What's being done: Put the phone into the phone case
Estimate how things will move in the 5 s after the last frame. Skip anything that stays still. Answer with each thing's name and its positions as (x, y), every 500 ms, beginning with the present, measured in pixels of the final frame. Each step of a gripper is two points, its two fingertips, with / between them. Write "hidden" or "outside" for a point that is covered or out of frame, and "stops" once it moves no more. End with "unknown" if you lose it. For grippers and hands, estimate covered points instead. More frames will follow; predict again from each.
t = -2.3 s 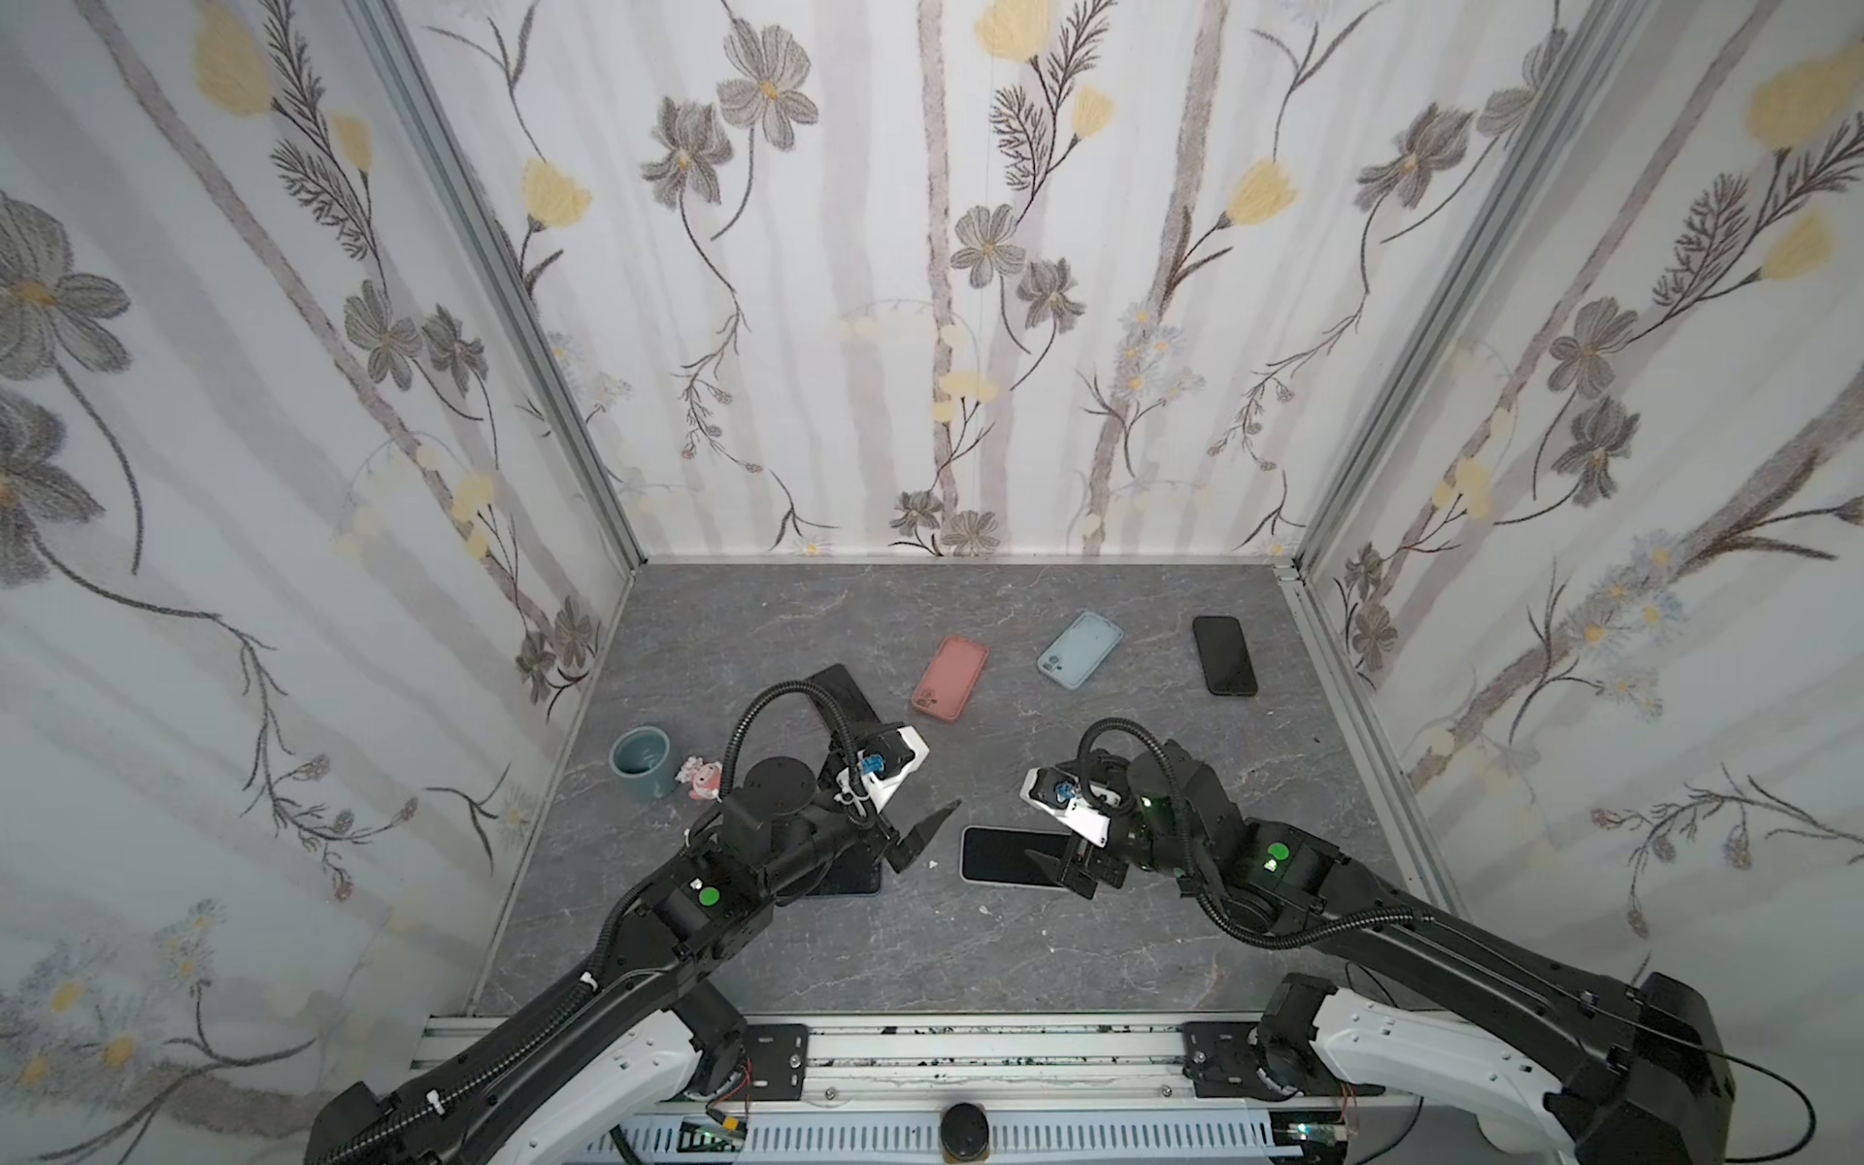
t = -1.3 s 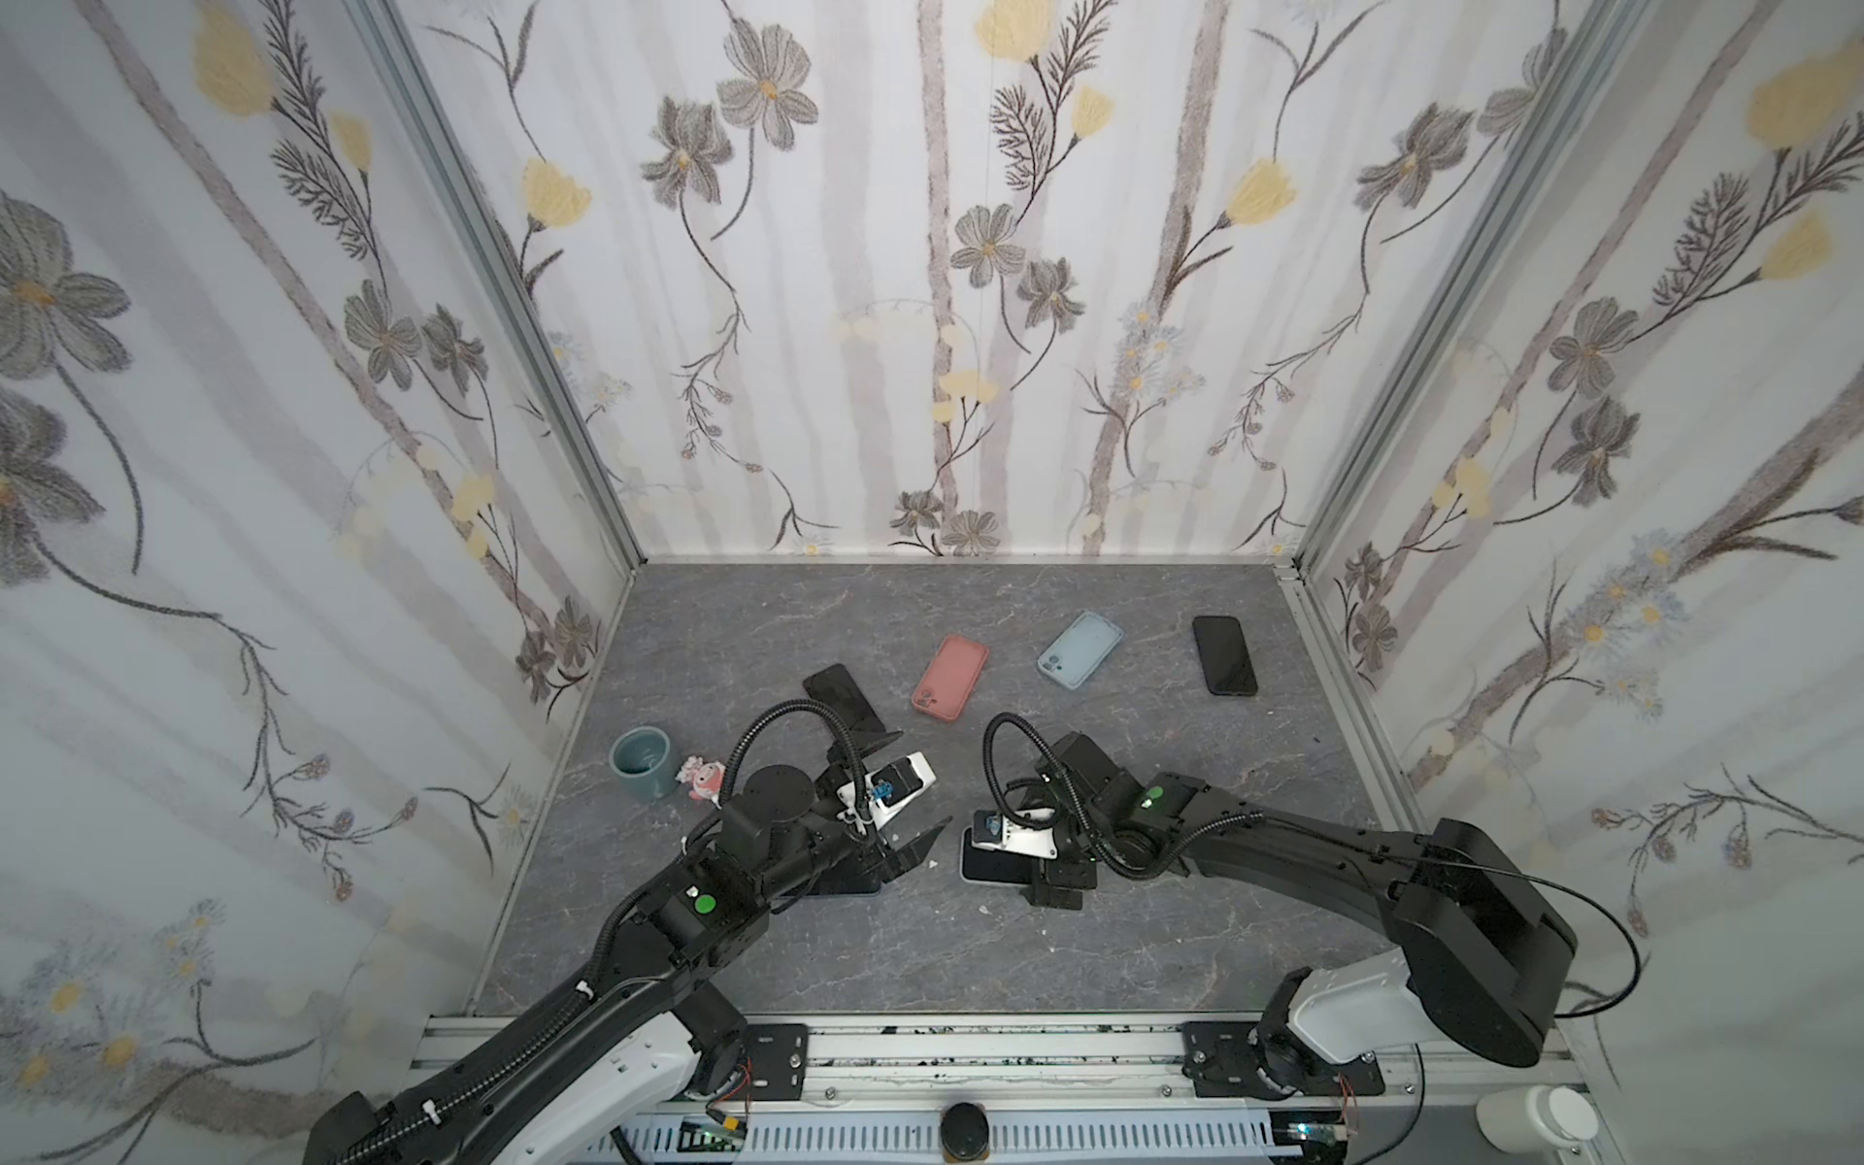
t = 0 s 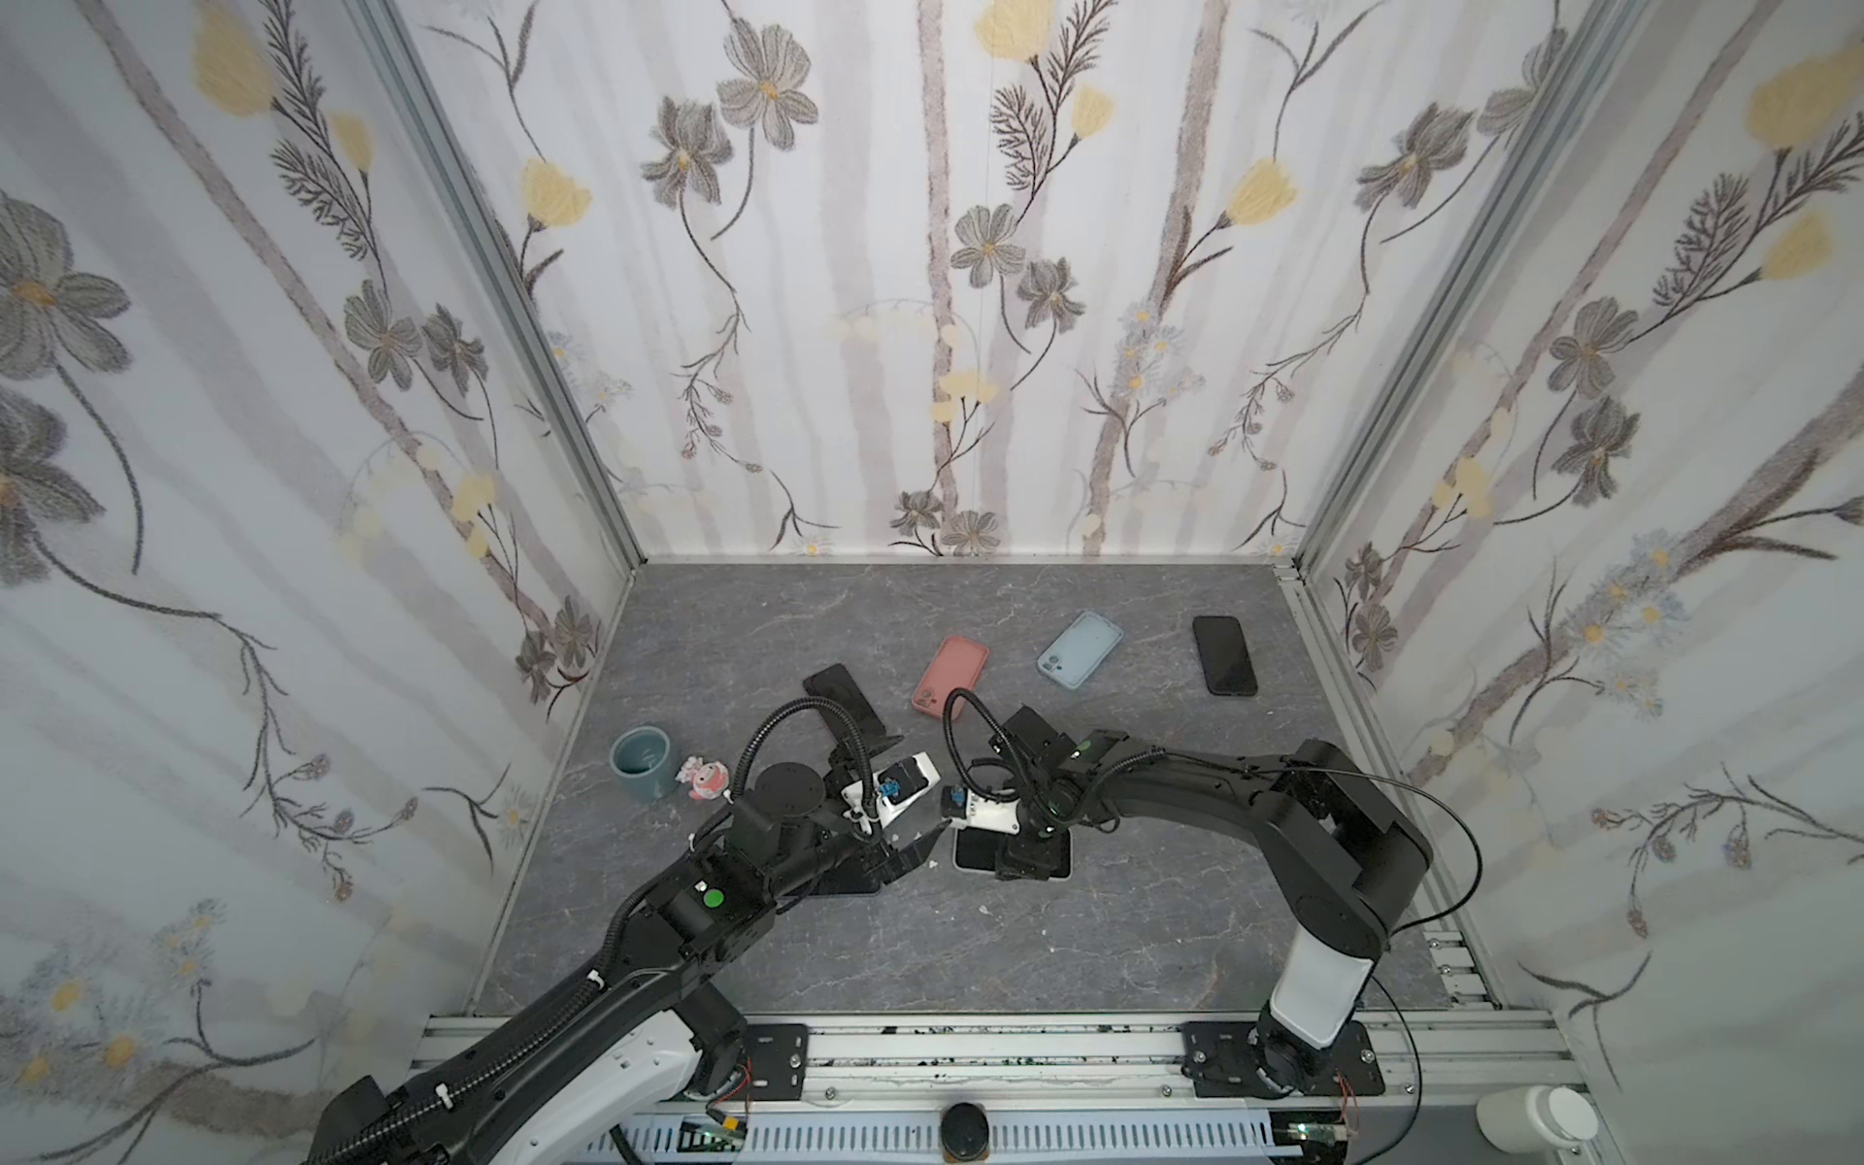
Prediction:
white-edged phone: (1013, 850) (1068, 817) (1146, 793) (1223, 772) (1231, 770) stops
light blue phone case: (1081, 649) (1081, 649) (1081, 649) (1081, 649) (1081, 649) (1081, 649) (1081, 649) hidden (1078, 690) hidden (1048, 714)
robot's left gripper: (902, 743)/(946, 819) (900, 744)/(945, 820) (901, 747)/(945, 823) (900, 748)/(944, 823) (889, 741)/(936, 814) (850, 716)/(909, 776) (839, 712)/(900, 767) stops
robot's right gripper: (1004, 873)/(1008, 825) (1041, 823)/(1069, 789) (1141, 783)/(1185, 774) (1198, 761)/(1246, 764) (1197, 735)/(1265, 738) (1099, 682)/(1148, 672) (1061, 663)/(1101, 656) (1051, 672)/(1088, 666) (1012, 723)/(1050, 719) (964, 720)/(999, 716) (1057, 689)/(1083, 683)

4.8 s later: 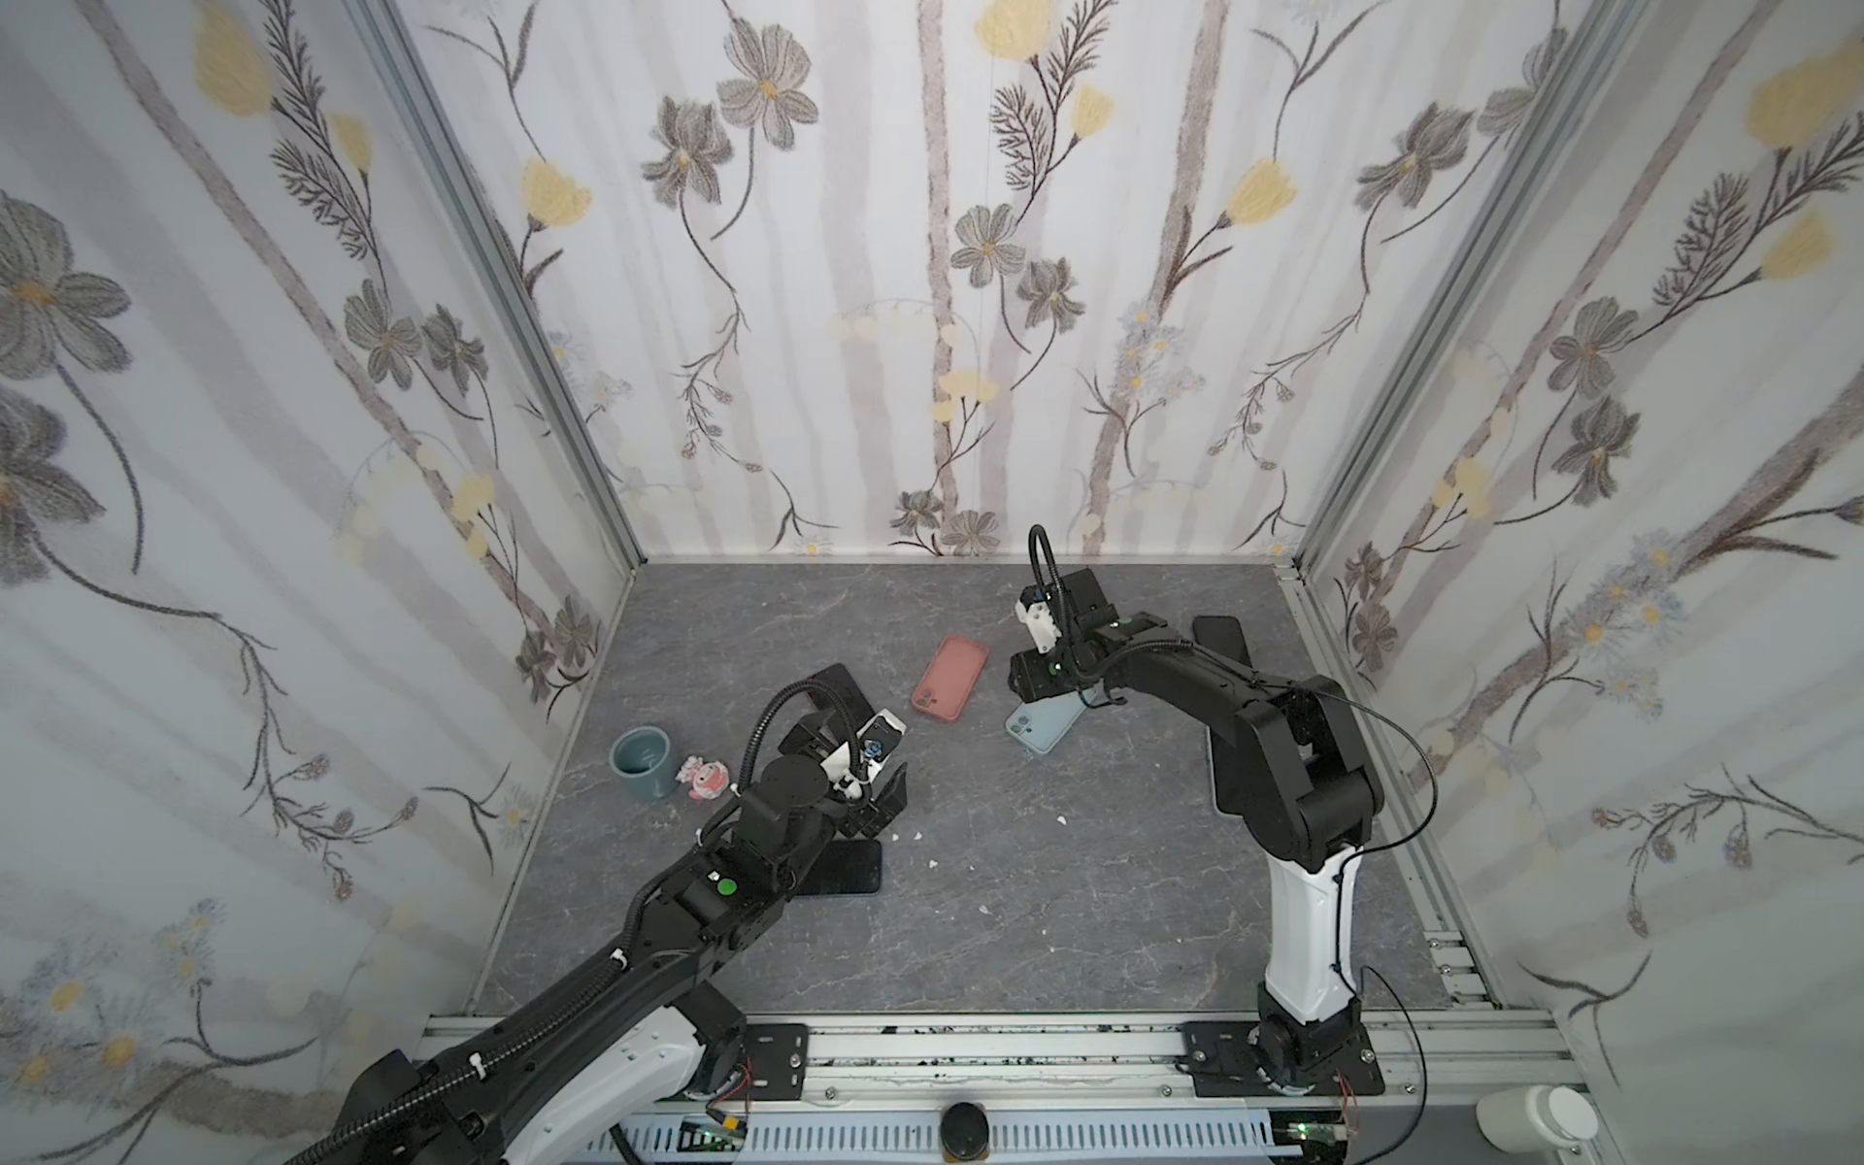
light blue phone case: (1048, 714) (1048, 714) (1058, 739) (1048, 782) stops
robot's left gripper: (837, 712)/(899, 765) (839, 709)/(901, 762) (840, 708)/(903, 763) (843, 707)/(906, 761) (839, 705)/(904, 758) (784, 667)/(866, 696) (779, 664)/(855, 667) (752, 662)/(818, 644) (721, 655)/(792, 634) stops
robot's right gripper: (1013, 682)/(1046, 673) (1071, 704)/(1083, 701) (1077, 754)/(1092, 751) (1049, 800)/(1064, 797) (1044, 807)/(1060, 803) (1005, 726)/(1028, 715) (933, 777)/(960, 745) (855, 877)/(874, 802) (829, 897)/(838, 823) (825, 905)/(829, 839) (829, 895)/(831, 851)

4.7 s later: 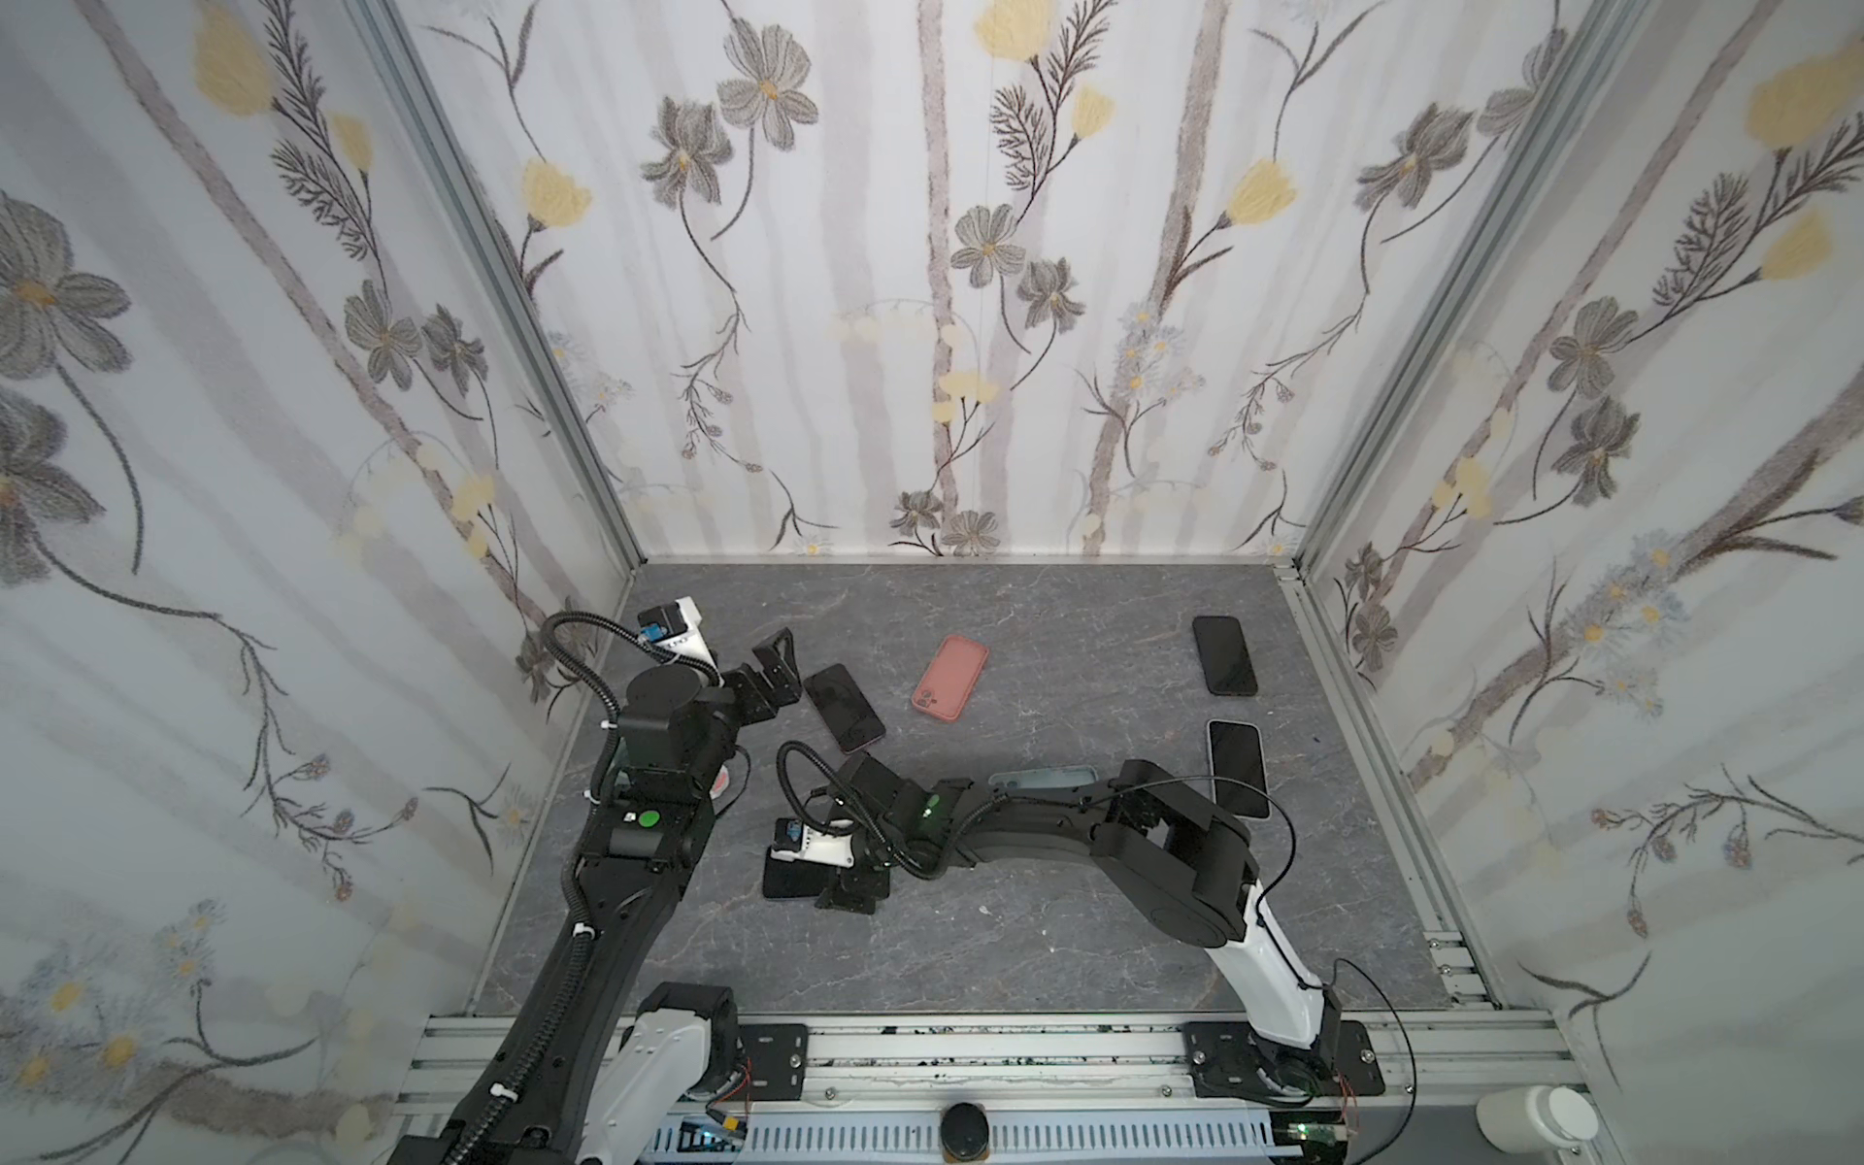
dark blue-edged phone: (824, 871) (827, 845) (827, 842) (828, 843) (829, 846) (873, 862) (915, 884) (936, 891) (954, 853) (958, 828) (958, 817)
robot's left gripper: (715, 655)/(786, 633) (713, 654)/(784, 632) (716, 652)/(787, 633) (707, 650)/(780, 631) (703, 649)/(777, 630) (702, 649)/(777, 631) (707, 652)/(781, 633) (734, 723)/(797, 702) (820, 763)/(870, 752) (896, 783)/(922, 779) (914, 788)/(930, 786)
robot's right gripper: (826, 904)/(829, 843) (839, 887)/(842, 847) (861, 888)/(867, 835) (834, 865)/(842, 804) (825, 867)/(829, 821) (879, 890)/(883, 842) (913, 906)/(921, 858) (934, 912)/(945, 862) (947, 877)/(961, 828) (953, 849)/(970, 799) (953, 844)/(971, 794)

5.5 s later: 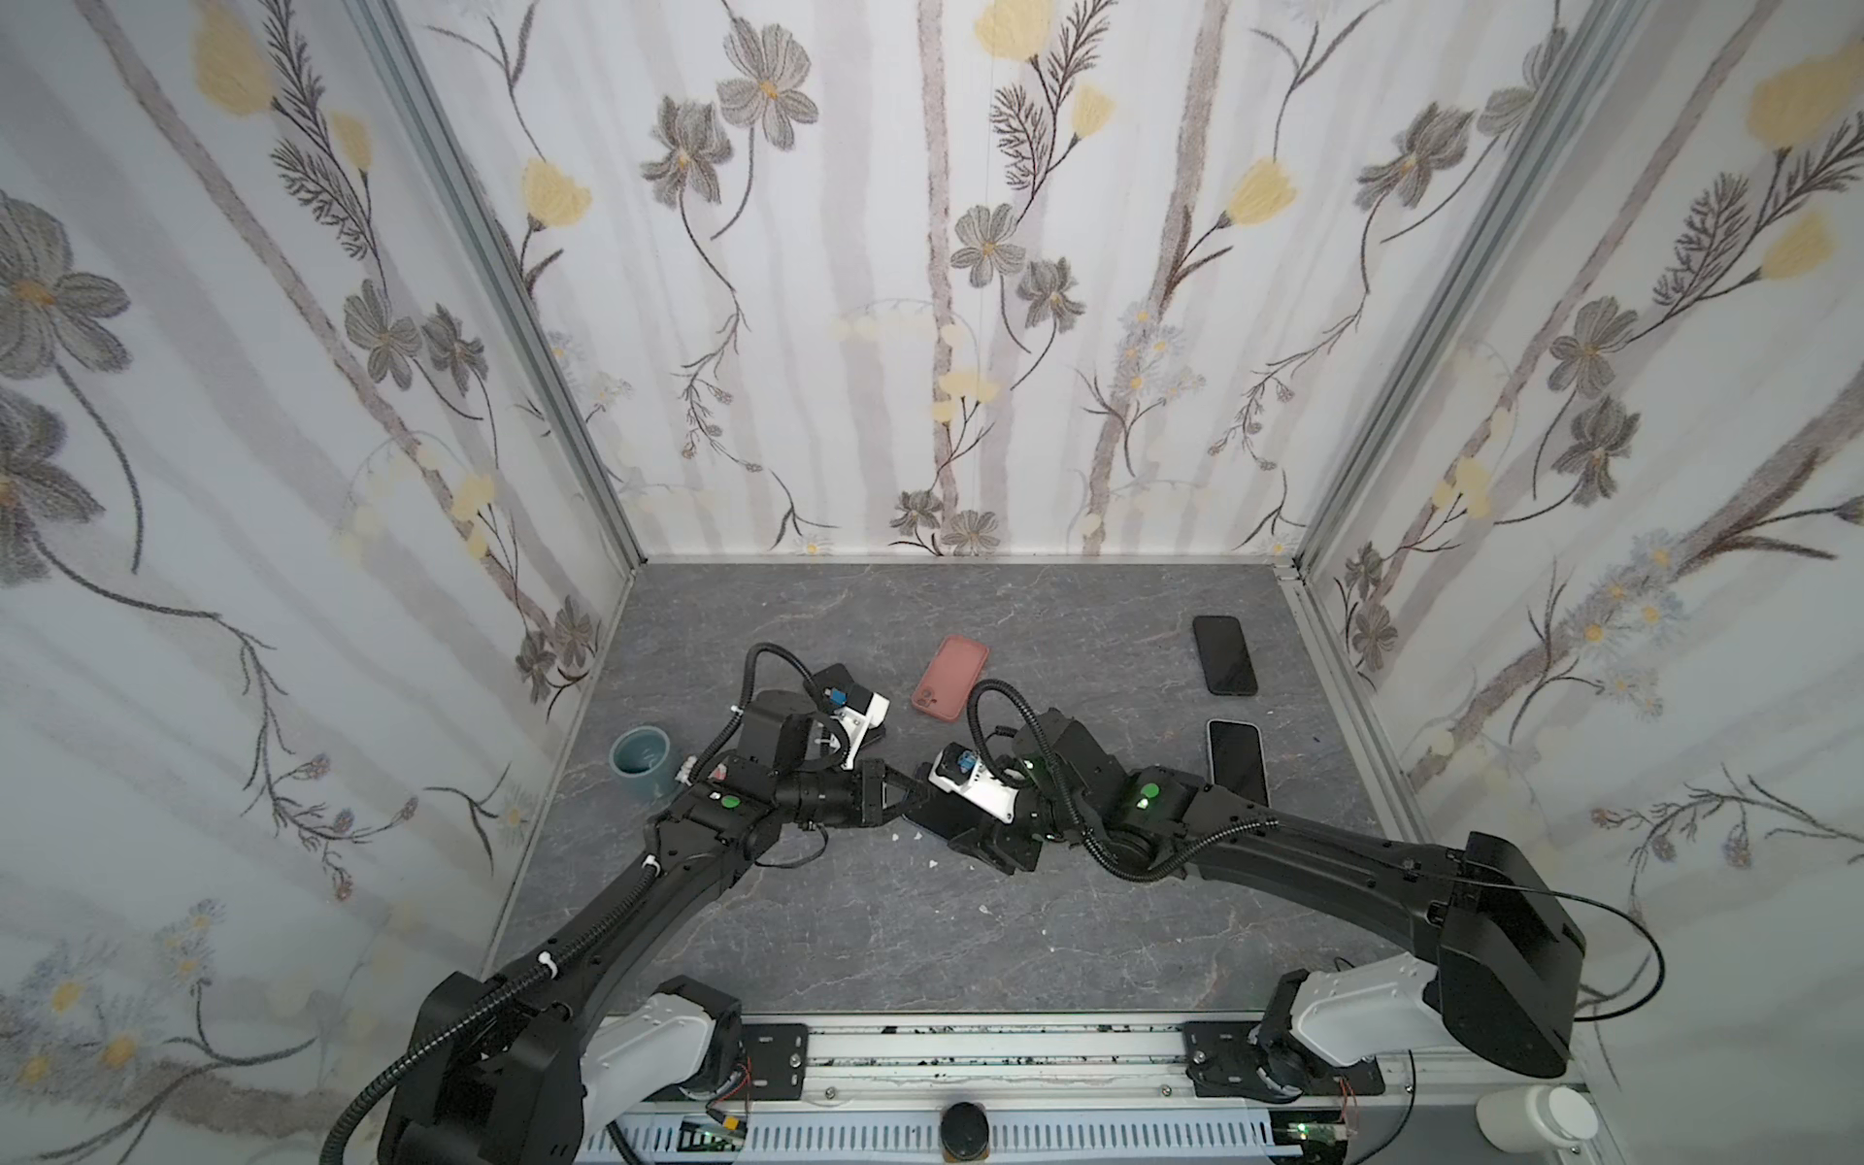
dark blue-edged phone: (958, 815) (966, 790) (958, 705) (976, 705) (979, 728) (978, 731) (976, 731) (1011, 679) (1040, 701) (1065, 743) (1066, 776)
robot's left gripper: (925, 794)/(930, 793) (921, 771)/(923, 771) (910, 701)/(911, 701) (916, 698)/(916, 700) (909, 716)/(909, 718) (909, 718)/(909, 721) (908, 717)/(909, 720) (844, 665)/(880, 676) (882, 724)/(925, 717) (930, 772)/(960, 768) (965, 793)/(991, 789)
robot's right gripper: (953, 841)/(970, 791) (953, 818)/(988, 752) (1036, 734)/(1090, 686) (1056, 728)/(1068, 697) (1047, 734)/(1047, 721) (1040, 733)/(1038, 723) (1028, 727)/(1028, 726) (1052, 680)/(1053, 678) (1137, 672)/(1139, 673) (1106, 727)/(1108, 728) (1090, 761)/(1092, 761)

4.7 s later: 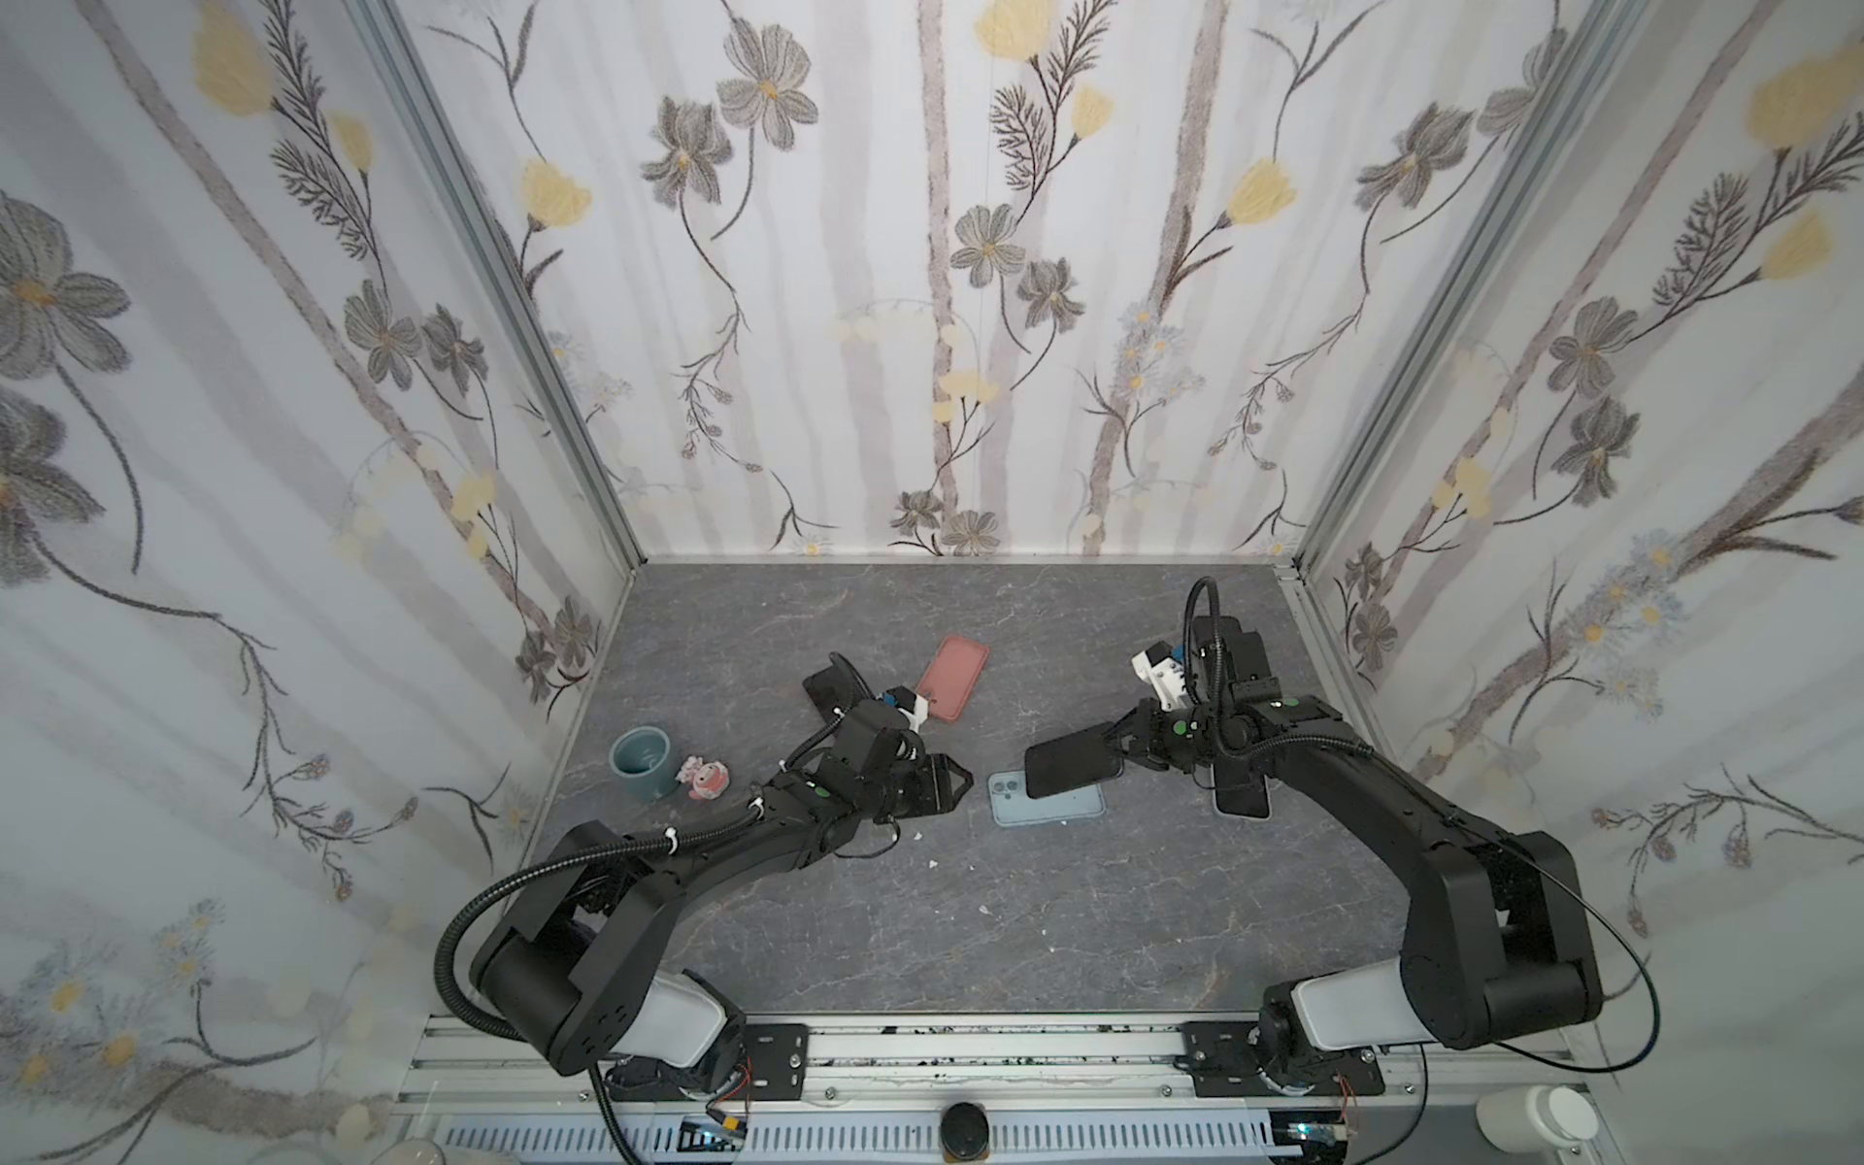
dark blue-edged phone: (1075, 760) (1060, 783) (1049, 789) (1040, 794) (1037, 800) stops
robot's left gripper: (944, 784)/(972, 780) (970, 800)/(995, 795) (972, 803)/(997, 799) (977, 807)/(1001, 802) stops
robot's right gripper: (1098, 742)/(1100, 743) (1084, 765)/(1086, 766) (1069, 770)/(1071, 771) (1062, 778)/(1064, 779) (1066, 793)/(1067, 794) (1065, 795)/(1068, 797) (1080, 795)/(1097, 804) (1095, 784)/(1116, 791) (1099, 817)/(1107, 820) stops

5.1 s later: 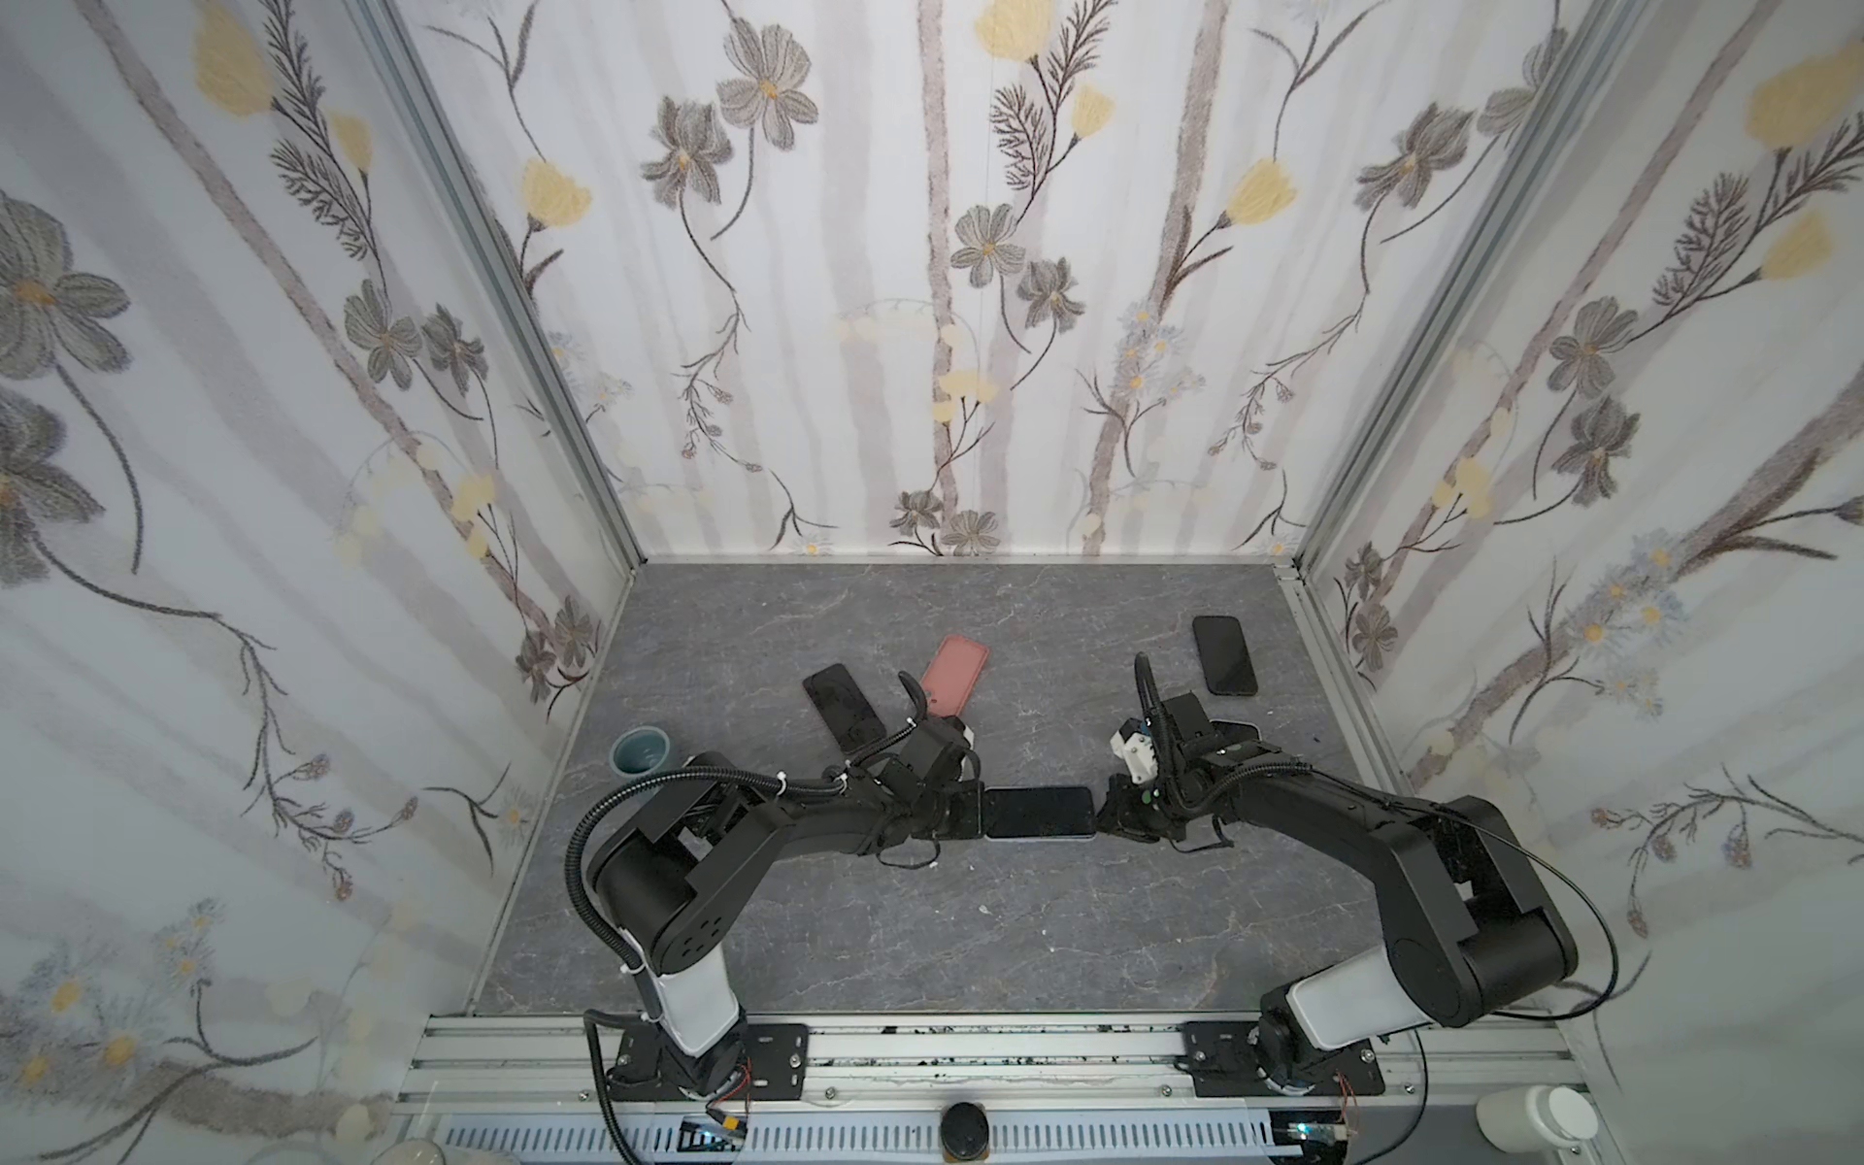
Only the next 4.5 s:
robot's left gripper: (978, 816)/(994, 815) (978, 816)/(993, 815) (977, 815)/(993, 815) (977, 791)/(993, 790) (968, 774)/(988, 773) (974, 788)/(991, 787) (978, 791)/(993, 791) (976, 798)/(991, 798) (977, 797)/(991, 797) (982, 750)/(999, 751)
robot's right gripper: (1097, 825)/(1101, 827) (1095, 831)/(1097, 831) (1097, 835)/(1098, 836) (1102, 786)/(1117, 787) (1108, 770)/(1123, 771) (1096, 788)/(1107, 789) (1090, 799)/(1097, 799) (1086, 800)/(1090, 801) (1087, 805)/(1090, 805) (1062, 741)/(1076, 738)

